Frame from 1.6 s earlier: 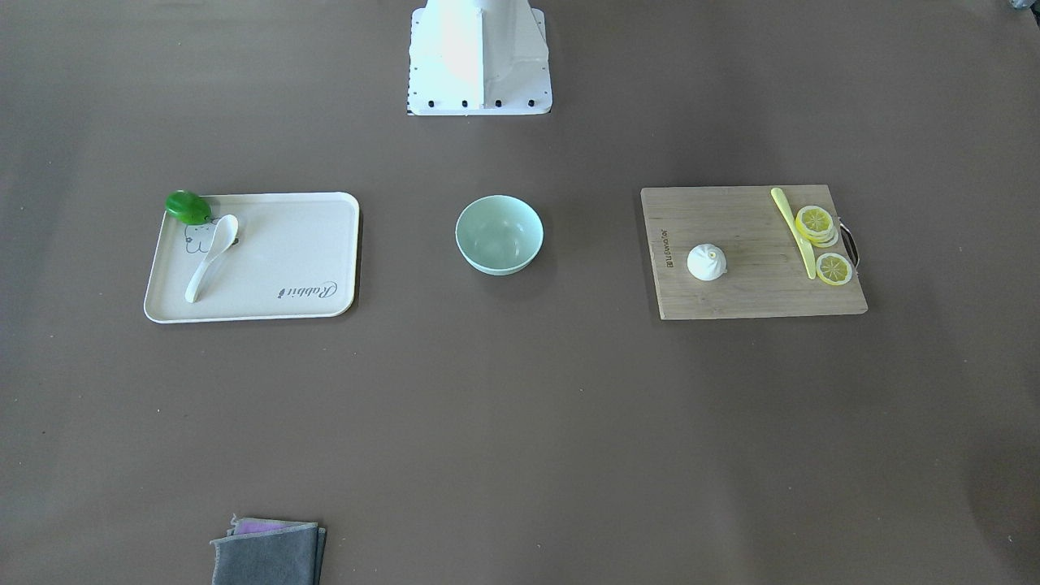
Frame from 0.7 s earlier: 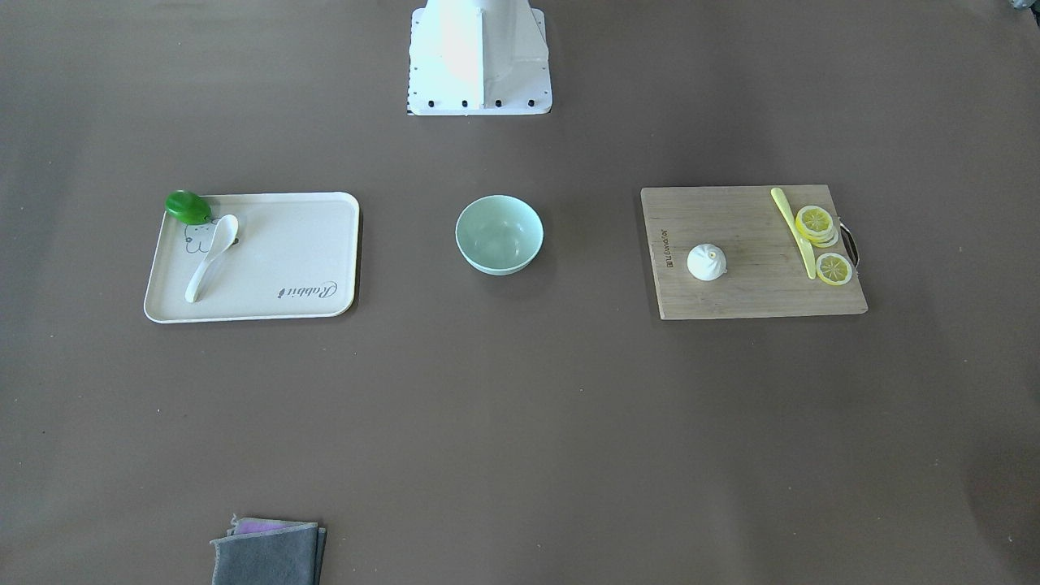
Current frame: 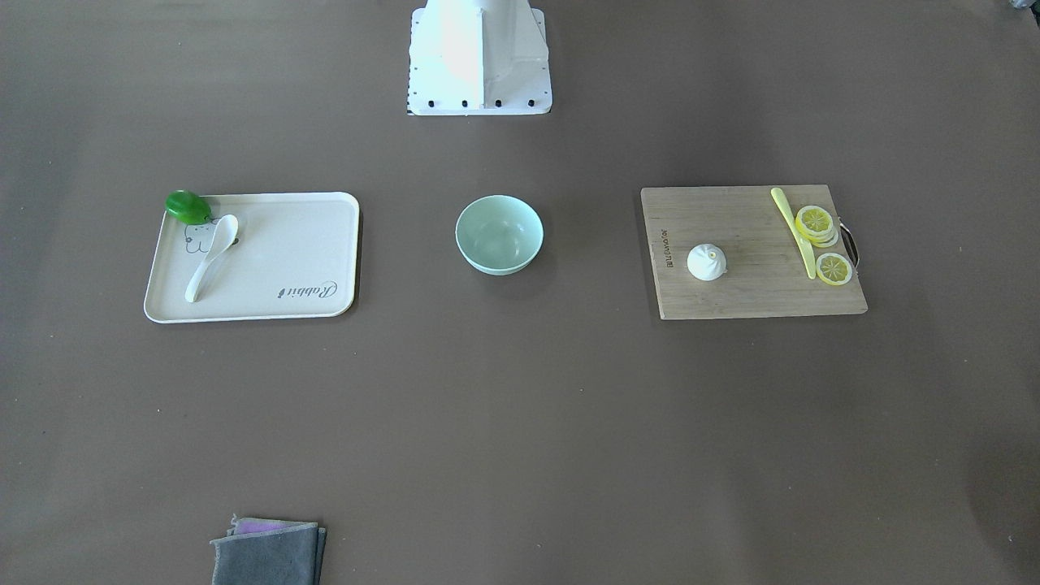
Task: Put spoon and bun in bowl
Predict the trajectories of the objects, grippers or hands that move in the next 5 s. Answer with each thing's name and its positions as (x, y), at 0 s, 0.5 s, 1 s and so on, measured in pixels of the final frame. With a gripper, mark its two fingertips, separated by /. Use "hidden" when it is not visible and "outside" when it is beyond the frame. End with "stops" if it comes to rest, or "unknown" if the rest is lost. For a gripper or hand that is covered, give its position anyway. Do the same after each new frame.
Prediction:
white ceramic spoon: (213, 255) (213, 255) (213, 255) (213, 255) (213, 255) (213, 255) (214, 254) (218, 251) (222, 248) (249, 242) (311, 228)
robot's left gripper: outside outside outside outside outside outside outside outside outside outside/(985, 178) (927, 230)/(874, 230)
robot's right gripper: outside outside (24, 283)/outside (161, 290)/(107, 279) (196, 286)/(146, 274) (213, 282)/(173, 272) (210, 280)/(188, 275) (205, 278)/(195, 275) (215, 273)/(205, 271) (250, 267)/(240, 264) (334, 247)/(325, 244)

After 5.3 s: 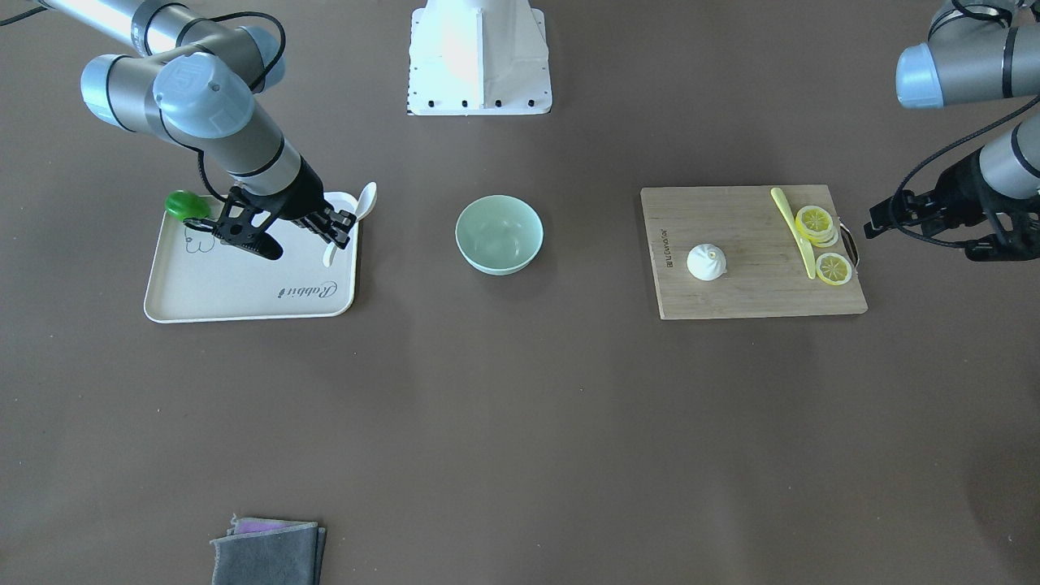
white ceramic spoon: (353, 219) (408, 223) (463, 227) (475, 231) (481, 237) (488, 244) stops
white steamed bun: (705, 262) (705, 262) (705, 262) (705, 262) (705, 262) (705, 262) (705, 262) (705, 262) (651, 240) (568, 209) (532, 207)
robot's left gripper: (908, 238)/(855, 238) (872, 243)/(820, 245) (850, 237)/(798, 240) (809, 224)/(758, 228) (765, 222)/(715, 227) (737, 234)/(688, 238) (729, 248)/(686, 250) (715, 256)/(700, 257) (671, 243)/(668, 243) (569, 204)/(566, 205) (521, 190)/(517, 191)
robot's right gripper: (390, 231)/(382, 227) (438, 219)/(429, 216) (461, 243)/(452, 239) (465, 256)/(456, 250) (472, 269)/(430, 244) (438, 283)/(392, 254) (417, 283)/(370, 255) (386, 291)/(338, 264) (319, 281)/(268, 256) (287, 283)/(236, 259) (283, 283)/(233, 259)

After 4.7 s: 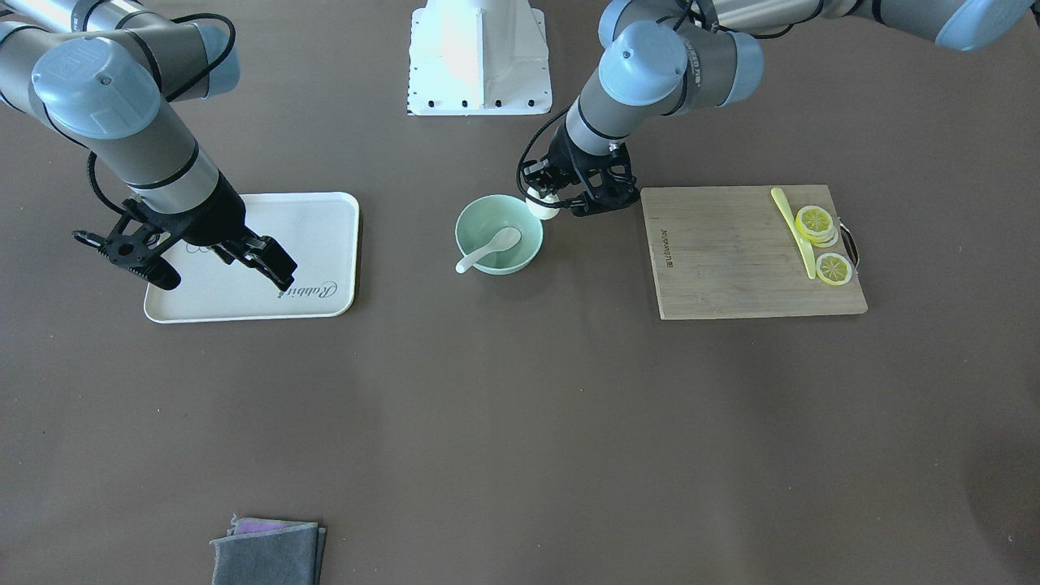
white steamed bun: (543, 200) (528, 210) (513, 220) (502, 228) stops
robot's left gripper: (547, 195)/(543, 196) (515, 192)/(512, 193) (514, 201)/(502, 202) (602, 223)/(550, 231) (779, 249)/(719, 249) (942, 250)/(875, 243) outside/(983, 225) outside/(991, 220) outside/(995, 216) outside/(1037, 206) outside
robot's right gripper: (284, 283)/(234, 259) (284, 283)/(233, 259) (279, 285)/(228, 260) (241, 294)/(188, 271) (152, 310)/(88, 294) (18, 303)/outside outside outside outside outside outside

